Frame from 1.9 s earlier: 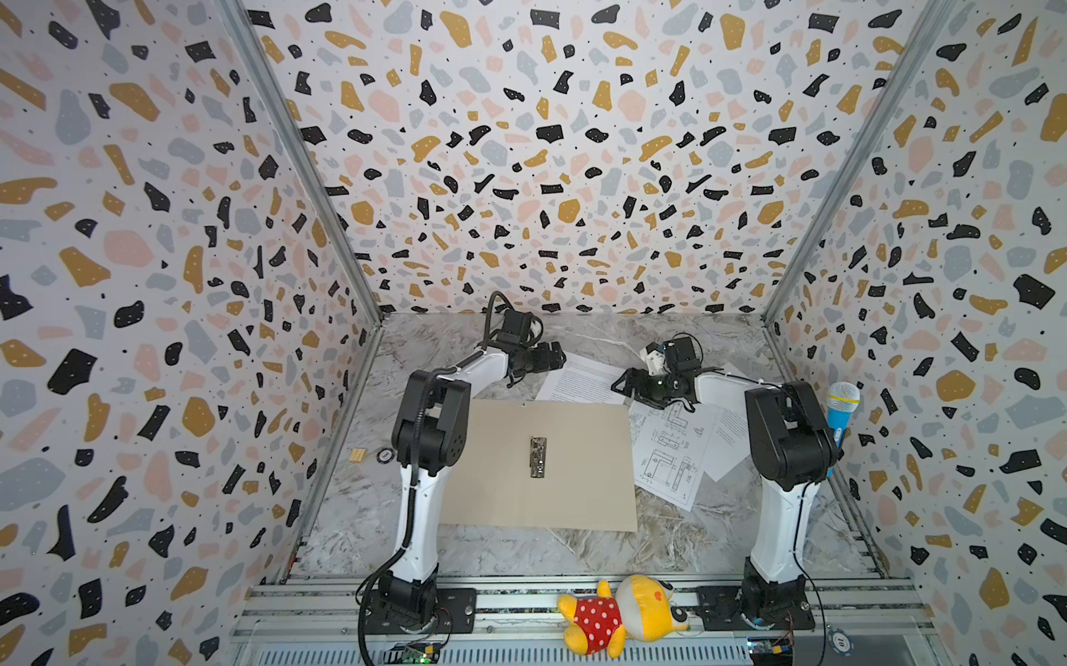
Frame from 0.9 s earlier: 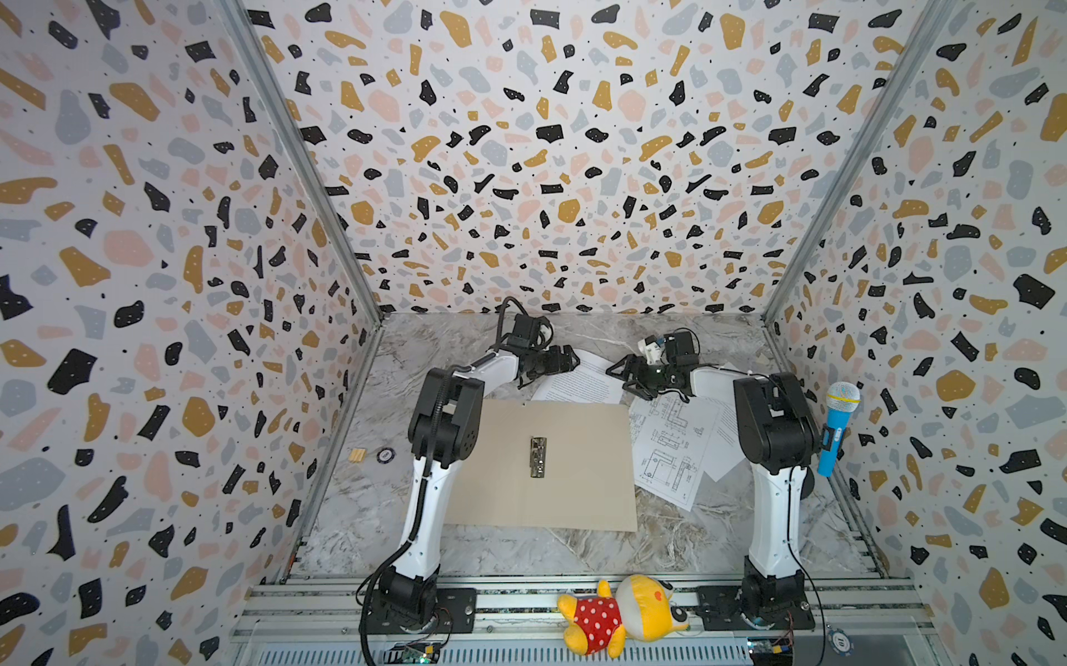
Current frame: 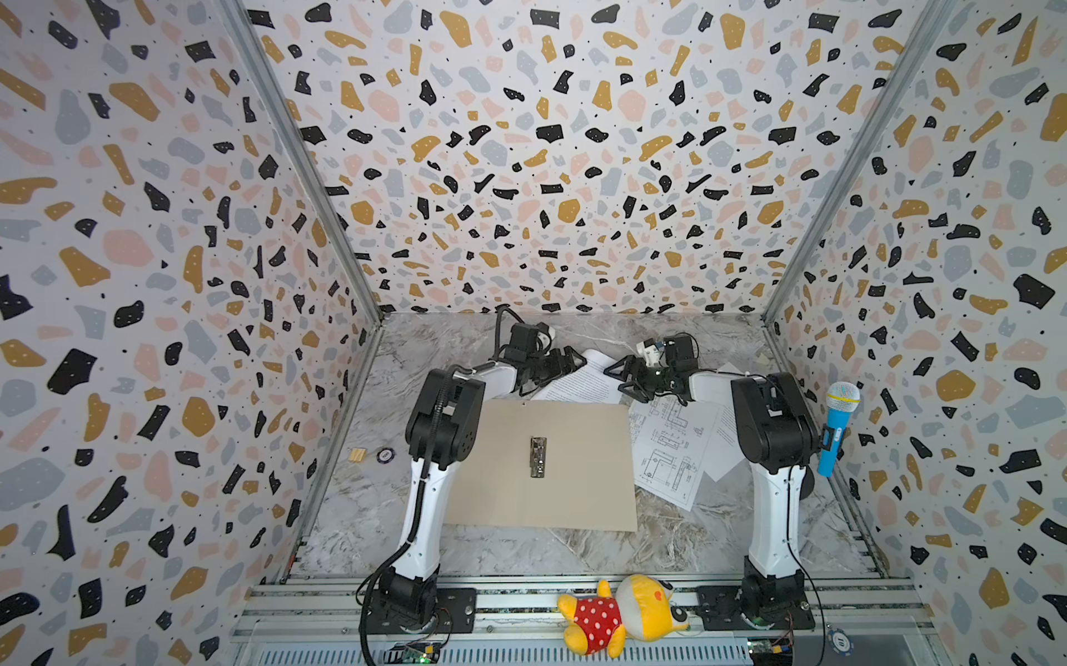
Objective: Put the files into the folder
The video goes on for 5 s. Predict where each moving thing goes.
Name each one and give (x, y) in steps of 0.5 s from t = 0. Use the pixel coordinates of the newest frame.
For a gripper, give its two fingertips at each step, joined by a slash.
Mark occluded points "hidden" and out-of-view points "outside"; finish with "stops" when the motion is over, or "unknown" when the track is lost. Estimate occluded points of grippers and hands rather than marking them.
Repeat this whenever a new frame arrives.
robot's left gripper: (564, 372)/(585, 362) (566, 377)/(586, 367) (564, 378)/(585, 371) (560, 380)/(581, 377) (556, 378)/(573, 377) (555, 377)/(570, 377) (552, 374)/(572, 374) (542, 371)/(567, 372) (542, 372)/(568, 374) (544, 373)/(570, 375) (551, 375)/(576, 378)

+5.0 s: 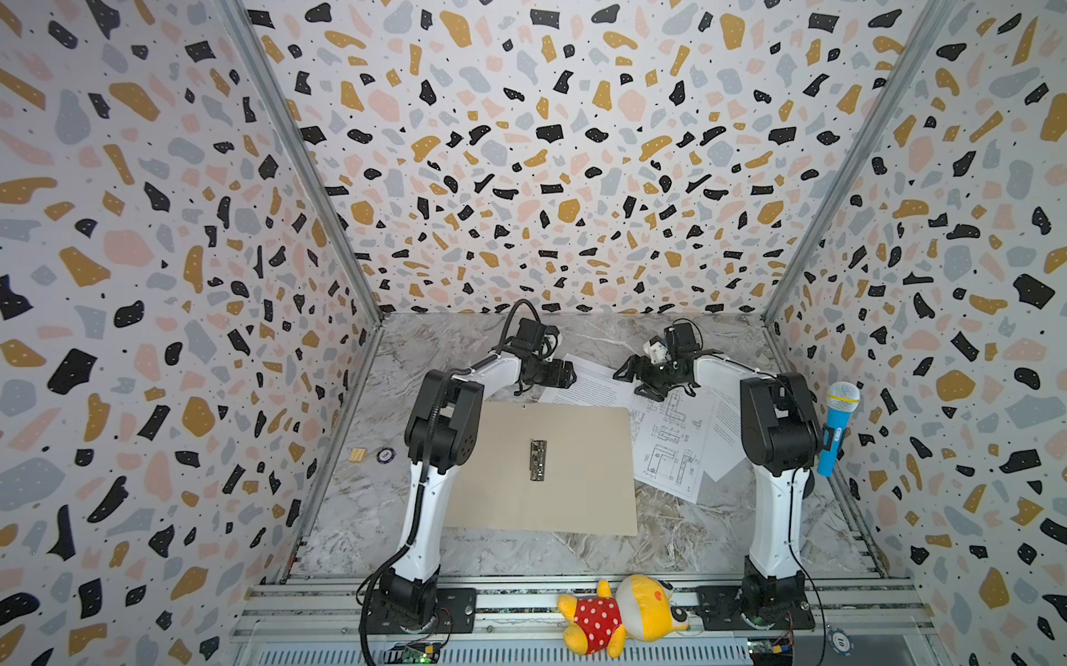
printed text sheet: (579, 401) (579, 400) (579, 400) (579, 400) (579, 383) (590, 331) (576, 324) (565, 371) (554, 412) (549, 433) (539, 439)
robot's left gripper: (551, 375)/(576, 378) (551, 376)/(576, 378) (552, 376)/(577, 378) (552, 375)/(576, 375) (545, 374)/(568, 369) (497, 357)/(523, 347) (451, 386)/(478, 371) (427, 398)/(454, 377) (436, 414)/(462, 394) (458, 426)/(484, 408) (475, 426)/(501, 414)
robot's right gripper: (614, 377)/(633, 391) (610, 373)/(627, 388) (607, 370)/(622, 387) (608, 373)/(618, 383) (613, 372)/(614, 372) (610, 312)/(611, 312) (544, 274)/(544, 274) (591, 331)/(591, 332) (592, 400)/(592, 400) (593, 402)/(593, 402) (581, 398)/(581, 398)

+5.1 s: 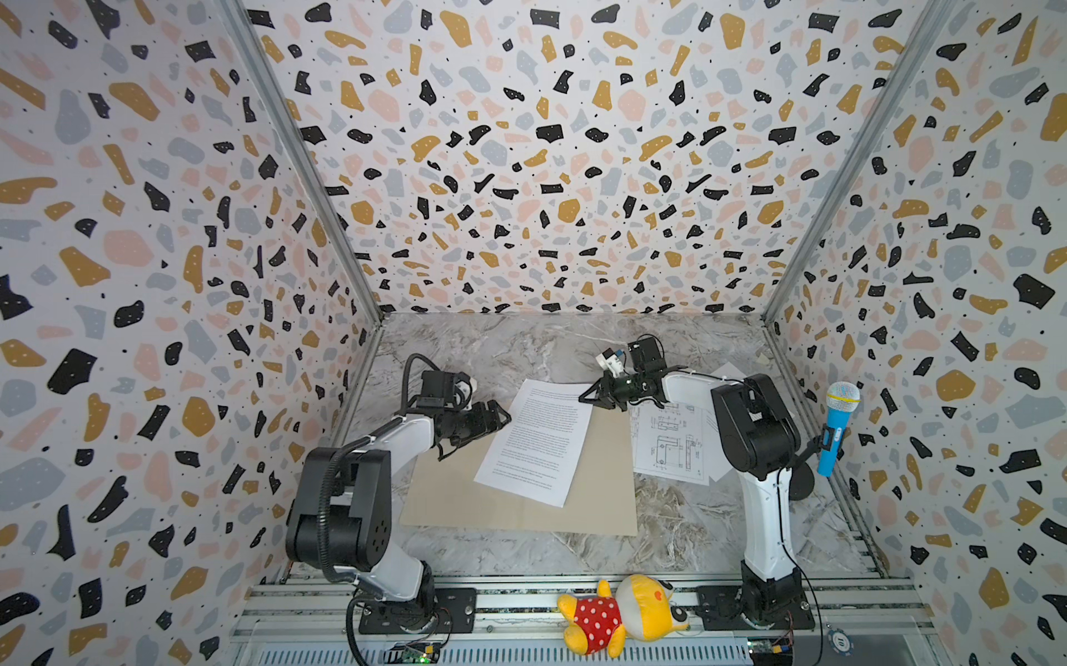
printed text sheet: (537, 440) (537, 441) (537, 443) (536, 441) (535, 442) (535, 440) (526, 414) (512, 396) (492, 385) (490, 396) (488, 400)
robot's left gripper: (482, 427)/(508, 417) (494, 435)/(519, 426) (495, 432)/(518, 422) (492, 433)/(514, 420) (493, 435)/(513, 421) (493, 439)/(513, 423) (450, 434)/(480, 414) (411, 457)/(444, 433) (408, 459)/(439, 433) (413, 457)/(440, 430) (417, 453)/(441, 426)
robot's right gripper: (579, 399)/(580, 399) (575, 401)/(583, 410) (574, 411)/(581, 421) (577, 399)/(582, 407) (566, 406)/(573, 416) (570, 419)/(570, 419) (554, 385)/(554, 386) (533, 373)/(533, 373) (510, 363)/(511, 363) (506, 375)/(506, 375) (505, 373)/(505, 373)

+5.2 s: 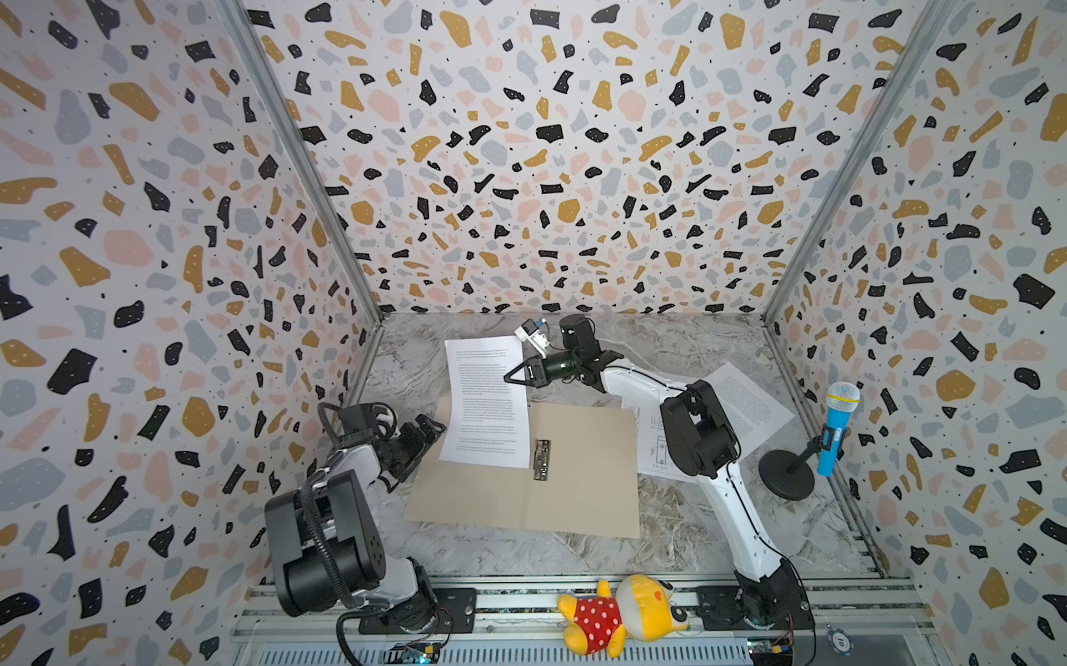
printed text sheet: (487, 401) (487, 411) (483, 430) stops
robot's right gripper: (504, 379)/(504, 379) (500, 389)/(500, 389) (502, 405)/(502, 405) (498, 405)/(498, 405) (510, 409)/(514, 411) (520, 416)/(528, 421) (522, 410)/(531, 418) (524, 407)/(532, 415) (523, 420)/(531, 426) (526, 424)/(527, 424) (514, 414)/(514, 414)

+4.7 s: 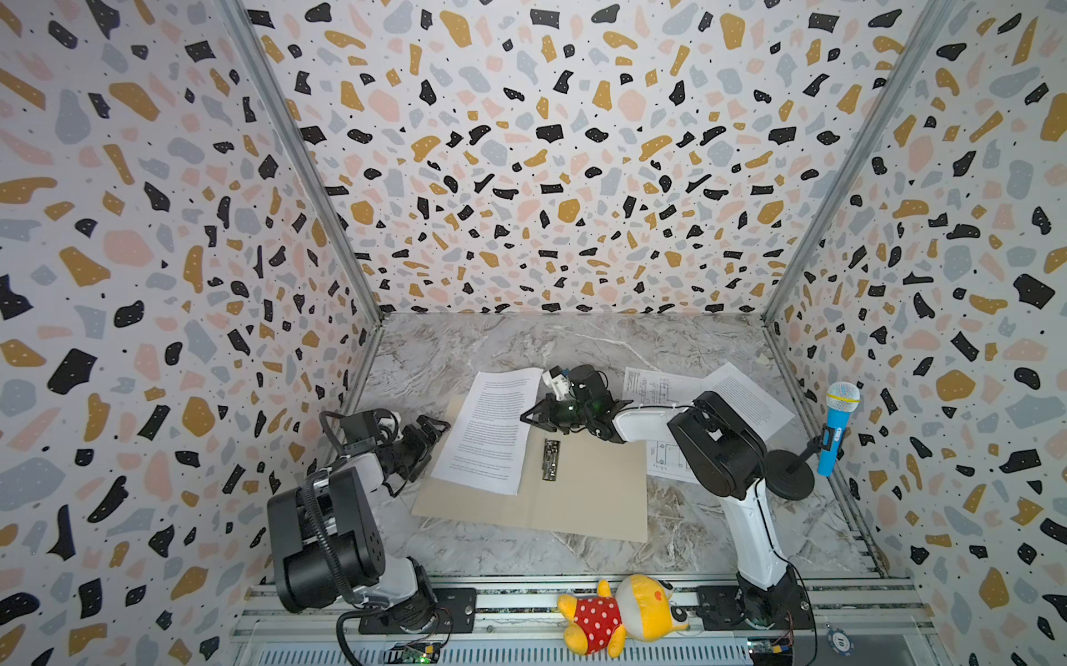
printed text sheet: (490, 431) (489, 431) (486, 436) (483, 442) (485, 443) (488, 445) (487, 448) (483, 450) stops
robot's right gripper: (521, 418)/(521, 418) (515, 418)/(515, 418) (515, 424)/(515, 424) (507, 429)/(507, 429) (513, 431)/(518, 433) (522, 433)/(524, 434) (520, 437)/(520, 437) (515, 438)/(515, 438) (513, 442)/(513, 442) stops

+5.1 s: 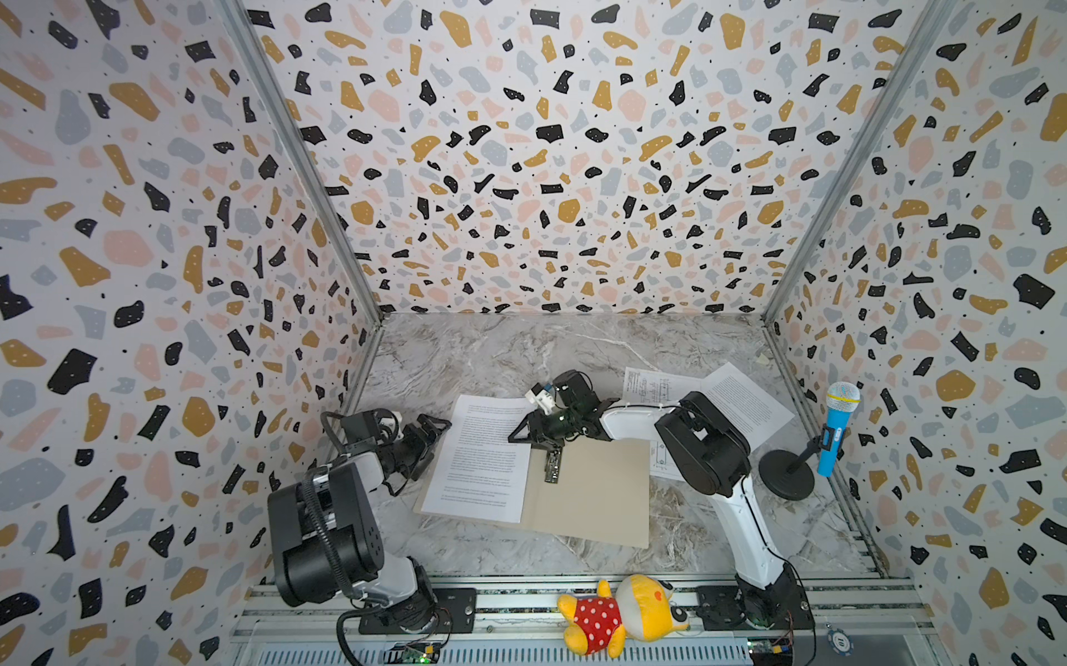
beige folder with metal clip: (539, 466) (539, 466) (539, 466) (539, 466) (539, 466) (539, 466) (539, 466) (541, 464) (538, 453) (532, 439) (532, 435)
robot's left gripper: (430, 451)/(447, 423) (434, 436)/(453, 411) (527, 409)/(537, 405) (550, 430)/(555, 428) (547, 439)/(555, 437) (546, 444)/(552, 443) (551, 443)/(554, 442) (552, 445)/(552, 445) (544, 429)/(544, 429) (536, 418)/(536, 418) (534, 413)/(534, 413)
robot's right gripper: (510, 439)/(521, 444) (523, 414)/(540, 421) (567, 423)/(577, 427) (585, 430)/(594, 434) (587, 429)/(596, 434) (588, 429)/(597, 433) (589, 429)/(599, 434) (591, 428)/(601, 433) (583, 421)/(592, 426) (554, 436)/(561, 440) (543, 438)/(549, 441)

